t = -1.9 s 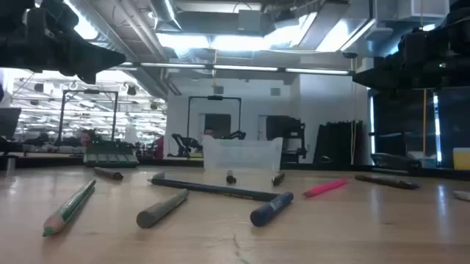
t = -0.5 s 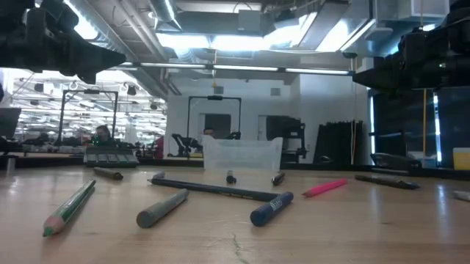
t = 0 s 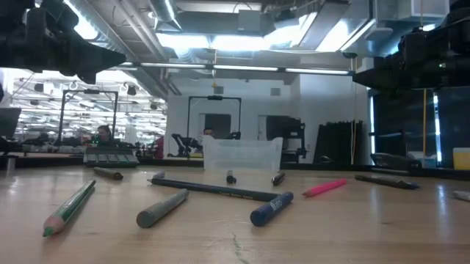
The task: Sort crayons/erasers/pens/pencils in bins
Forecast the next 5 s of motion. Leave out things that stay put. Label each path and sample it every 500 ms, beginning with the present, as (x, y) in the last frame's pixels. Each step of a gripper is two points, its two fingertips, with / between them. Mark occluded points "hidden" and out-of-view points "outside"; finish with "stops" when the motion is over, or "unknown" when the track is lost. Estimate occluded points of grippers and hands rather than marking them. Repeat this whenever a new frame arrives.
robot's left gripper: (124, 59)/(124, 59) (124, 59)/(124, 59) (124, 59)/(124, 59) (124, 59)/(124, 59) (124, 59)/(124, 59) (124, 58)/(124, 58) (126, 50)/(126, 50) (127, 58)/(127, 56) (125, 73)/(126, 71) (121, 77)/(124, 74) (127, 71)/(128, 68)
robot's right gripper: (351, 78)/(351, 79) (351, 78)/(351, 79) (351, 78)/(351, 79) (351, 78)/(351, 79) (353, 60)/(353, 61) (352, 75)/(352, 76) (354, 84)/(355, 85) (340, 97)/(341, 97) (316, 91)/(317, 92) (286, 99)/(287, 100) (283, 118)/(289, 122)

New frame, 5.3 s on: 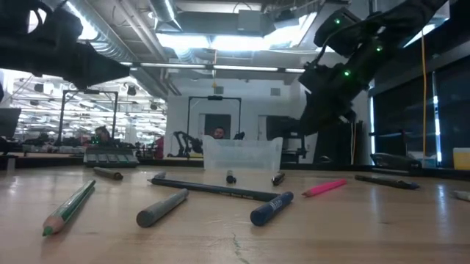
black pen with gray band: (387, 182) (387, 182) (389, 181) (384, 174) (340, 157) (269, 132) (249, 138) (256, 157) (250, 165) stops
robot's left gripper: (129, 76)/(129, 73) (137, 81)/(137, 77) (139, 87)/(139, 84) (154, 85)/(154, 81) (180, 102)/(182, 101) (190, 117)/(192, 117) (184, 127)/(185, 127) (189, 120)/(191, 120) (185, 124)/(187, 125) (181, 130)/(182, 131) (176, 131)/(178, 132)
robot's right gripper: (298, 133)/(305, 137) (347, 156)/(356, 158) (359, 182)/(369, 180) (359, 184)/(361, 184) (279, 106)/(280, 106) (224, 101)/(225, 100) (229, 137)/(230, 137) (235, 151)/(236, 150) (237, 150)/(240, 148) (236, 127)/(238, 123) (231, 83)/(235, 83)

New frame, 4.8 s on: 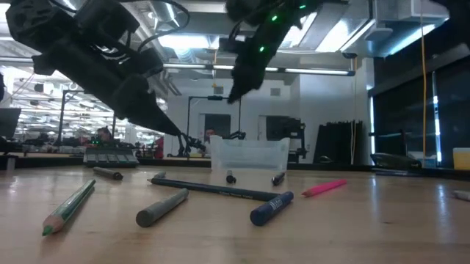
black pen: (231, 177) (231, 177) (231, 177) (233, 177) (237, 177) (242, 177) (250, 176) (243, 167) (245, 128) (249, 126) (242, 144)
black pen: (278, 179) (278, 179) (278, 179) (278, 179) (278, 179) (278, 179) (285, 179) (302, 180) stops
robot's left gripper: (176, 133)/(178, 133) (192, 117)/(193, 116) (192, 137)/(195, 138) (202, 123)/(207, 123) (202, 123)/(206, 124) (198, 130)/(202, 131) (195, 135)/(198, 138) (184, 148)/(189, 151) (170, 161)/(175, 165) (178, 158)/(182, 161) (178, 158)/(182, 161)
robot's right gripper: (228, 101)/(230, 97) (232, 96)/(236, 97) (233, 115)/(235, 118) (213, 142)/(222, 144) (216, 182)/(228, 180) (226, 159)/(235, 156) (242, 191)/(252, 188) (229, 183)/(231, 184) (226, 123)/(227, 124) (240, 126)/(241, 125) (242, 145)/(243, 144)

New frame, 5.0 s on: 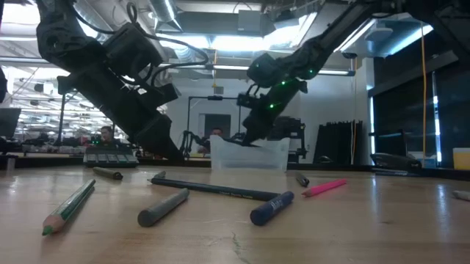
black pen: (242, 144) (244, 159) (245, 165) stops
black pen: (302, 180) (302, 180) (301, 179) (300, 179) (298, 178) (276, 147) (257, 123) (252, 128) (252, 146) (252, 164) (252, 164)
robot's left gripper: (178, 158)/(182, 161) (178, 158)/(182, 160) (181, 158)/(185, 160) (190, 148)/(193, 150) (190, 148)/(194, 150) (191, 149)/(194, 150) (191, 148)/(195, 149) (191, 148)/(195, 149) (191, 146)/(195, 147) (196, 138)/(200, 139) (199, 129)/(201, 131)
robot's right gripper: (242, 145)/(243, 144) (244, 143)/(247, 140) (264, 109)/(262, 113) (314, 161)/(300, 159) (304, 183)/(289, 178) (279, 182)/(277, 181) (244, 109)/(244, 107) (250, 133)/(250, 133) (254, 146)/(254, 144) (286, 121)/(286, 119) (299, 123)/(303, 123)

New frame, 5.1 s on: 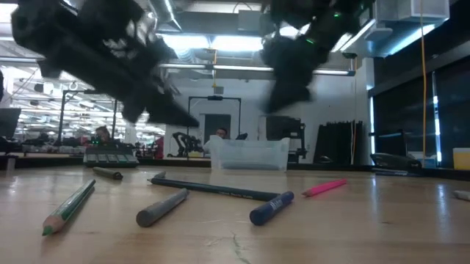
black pen: (108, 174) (108, 174) (56, 174) (43, 175) (50, 174) (78, 172) (141, 172) (154, 167) (180, 144) (205, 121) (255, 139)
small gray crayon: (159, 177) (159, 177) (159, 177) (159, 177) (159, 177) (164, 177) (199, 178) (261, 179) (292, 179) (322, 178) (322, 178)
robot's left gripper: (197, 119)/(198, 122) (148, 83)/(151, 85) (137, 92)/(141, 95) (134, 76)/(138, 77) (133, 74)/(137, 76) (134, 75)/(137, 77) (130, 80)/(133, 82) stops
robot's right gripper: (254, 107)/(259, 114) (125, 130)/(135, 135) (101, 179)/(114, 180) (48, 155)/(60, 156) (60, 185)/(73, 181) (108, 175)/(109, 174) (174, 157)/(174, 157) (155, 175)/(158, 176) (166, 186)/(167, 186) (208, 119)/(209, 119) (251, 141)/(252, 140)

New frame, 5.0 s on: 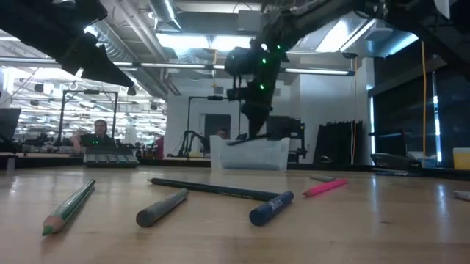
black pen: (255, 139) (253, 164) stops
slim gray pen: (390, 171) (390, 171) (390, 171) (390, 171) (390, 171) (390, 171) (390, 171) (390, 171) (352, 168) (315, 166) (292, 164)
robot's left gripper: (130, 82)/(133, 84) (130, 80)/(133, 82) (127, 101)/(127, 102) (131, 104)/(131, 104) (135, 106)/(137, 106) stops
robot's right gripper: (251, 141)/(252, 140) (256, 156)/(257, 154) (302, 125)/(303, 124) (353, 123)/(355, 121) (377, 163)/(378, 161) (376, 175)/(378, 173) (382, 177)/(383, 175) (380, 177)/(381, 176) (358, 172)/(359, 171) (310, 169)/(311, 169) (252, 139)/(254, 138)

